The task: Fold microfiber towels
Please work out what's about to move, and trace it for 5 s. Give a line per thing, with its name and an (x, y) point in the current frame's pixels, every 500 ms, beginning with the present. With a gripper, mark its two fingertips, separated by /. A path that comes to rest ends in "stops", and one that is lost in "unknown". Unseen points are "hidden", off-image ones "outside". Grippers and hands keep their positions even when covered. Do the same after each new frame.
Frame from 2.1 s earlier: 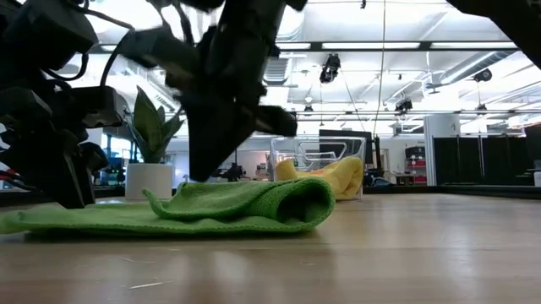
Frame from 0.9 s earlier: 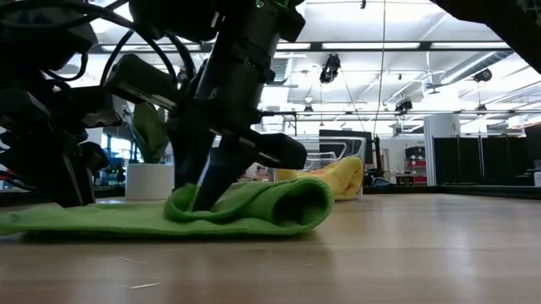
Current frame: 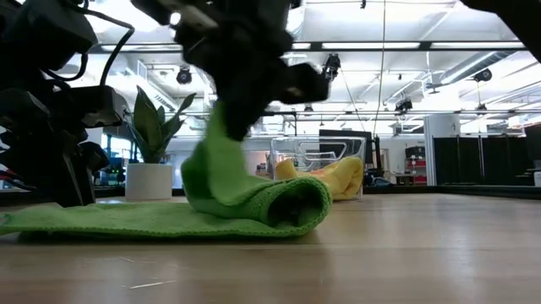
green microfiber towel: (186, 201) (210, 195) (303, 192) (341, 201) (351, 209) (351, 209) (359, 209) (364, 207) (366, 204) (366, 204) (360, 209)
robot's left gripper: (91, 215)/(81, 214) (90, 216)/(80, 214) (89, 216)/(79, 214) (90, 216)/(82, 213) (101, 196)/(94, 190) (180, 190)/(179, 189) (192, 218)/(192, 218) (186, 222)/(186, 222) (181, 226)/(181, 226) stops
robot's right gripper: (229, 146)/(229, 146) (332, 133)/(332, 133) (422, 103)/(422, 103) outside (524, 156)/(534, 168) (415, 144)/(420, 162) (397, 180)/(398, 194) (430, 192)/(430, 192) (484, 164)/(484, 164) (509, 157)/(508, 158) (470, 106)/(456, 122)

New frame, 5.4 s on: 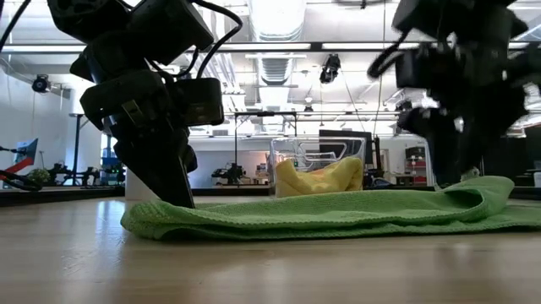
green microfiber towel: (355, 214) (355, 214) (355, 213) (356, 210) (361, 203) (356, 211) stops
robot's right gripper: (462, 168)/(440, 173) (439, 181)/(427, 181) (442, 202)/(430, 201) (435, 187)/(435, 187) (433, 153)/(433, 153) (440, 185)/(431, 185) (432, 184)/(428, 184) (434, 186)/(425, 186) (440, 198)/(430, 197) (433, 197)/(431, 196) (469, 174)/(469, 174)

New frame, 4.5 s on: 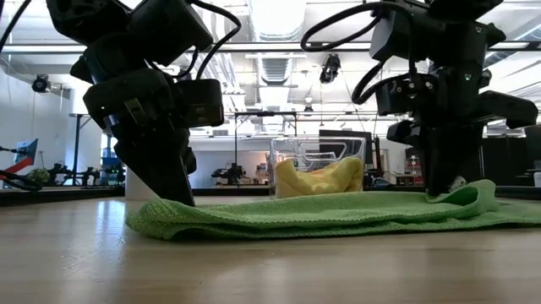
green microfiber towel: (355, 213) (357, 212) (359, 211) (353, 212) (348, 212) (348, 212) (352, 213) (368, 214) stops
robot's left gripper: (183, 224)/(183, 224) (182, 225)/(182, 225) (179, 227)/(179, 227) (187, 178)/(187, 178) (139, 155)/(139, 155) (158, 149)/(154, 147) (206, 221)/(206, 217) (179, 183)/(179, 183) (200, 159)/(200, 159) (210, 148)/(210, 148) (197, 137)/(197, 137)
robot's right gripper: (433, 197)/(431, 196) (469, 174)/(469, 174) outside outside (446, 62)/(444, 70) (435, 131)/(434, 137) (448, 221)/(446, 222) (483, 167)/(480, 171) (462, 146)/(462, 151) (493, 196)/(492, 211) (516, 113)/(488, 150)

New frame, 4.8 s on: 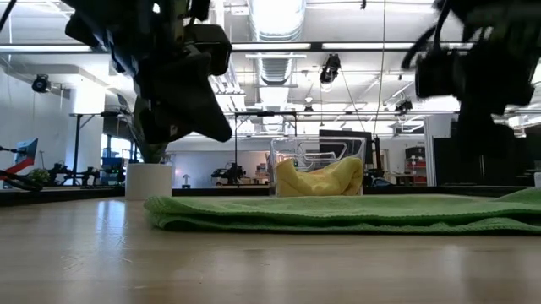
green microfiber towel: (372, 214) (372, 214) (372, 214) (372, 214) (372, 214) (371, 213) (370, 212) (367, 209) (362, 190) (359, 181) (363, 187)
robot's left gripper: (226, 135)/(227, 135) (209, 130)/(209, 130) (219, 138)/(219, 138) (187, 208)/(187, 208) (216, 206)/(202, 209) (222, 191)/(209, 194) (208, 219)/(188, 236) (161, 232)/(160, 234) (184, 159)/(184, 159) (185, 161)/(185, 162) (203, 168)/(203, 168)
robot's right gripper: (465, 147)/(464, 173) outside/(535, 173) outside outside outside outside outside outside outside outside (501, 187)/(501, 187)

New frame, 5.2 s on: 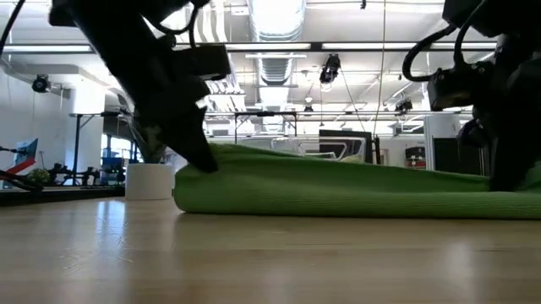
green microfiber towel: (365, 191) (372, 199) (374, 200) (374, 200) (374, 200) (367, 201) (335, 205) (303, 209) (276, 213) (257, 216) (249, 218)
robot's left gripper: (212, 168)/(212, 168) (189, 186)/(195, 191) (198, 146)/(206, 146) (202, 161)/(205, 156) (225, 184)/(227, 183) (223, 167)/(221, 164) (230, 204)/(230, 204) (183, 214)/(182, 214) (117, 190)/(116, 189) (179, 150)/(179, 149) (178, 151)/(178, 150)
robot's right gripper: (501, 196)/(501, 196) (511, 204)/(506, 205) (472, 158)/(470, 164) (360, 41)/(360, 63) (343, 37)/(349, 69) outside/(326, 34) outside/(325, 20) (416, 74)/(434, 100) outside (512, 216)/(519, 219) (425, 205)/(430, 206)

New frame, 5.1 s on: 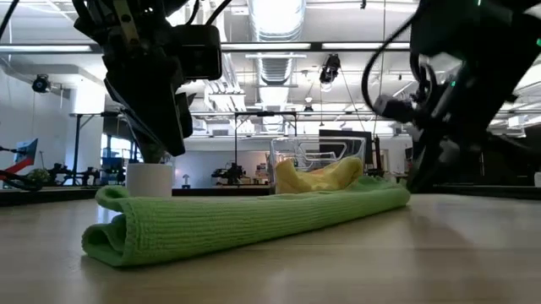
green microfiber towel: (248, 218) (248, 218) (248, 218) (248, 218) (248, 218) (247, 218) (246, 218) (245, 218) (243, 219) (224, 222) (211, 223)
robot's left gripper: (178, 151)/(178, 150) (209, 129)/(209, 128) (236, 110)/(236, 110) (236, 109)/(236, 108) (243, 109)/(243, 108) (246, 108)/(246, 107) (246, 108)/(246, 107) (244, 93)/(244, 91) (316, 179)/(316, 178) (324, 198)/(324, 197) (313, 231)/(314, 230)
robot's right gripper: (412, 194)/(416, 195) (407, 158)/(424, 169) (384, 177)/(425, 210) (380, 186)/(420, 216) (373, 184)/(412, 212) (367, 192)/(407, 216) (377, 201)/(402, 215) (386, 207)/(395, 212) (387, 206)/(393, 210) (391, 203)/(398, 207) (372, 181)/(373, 181)

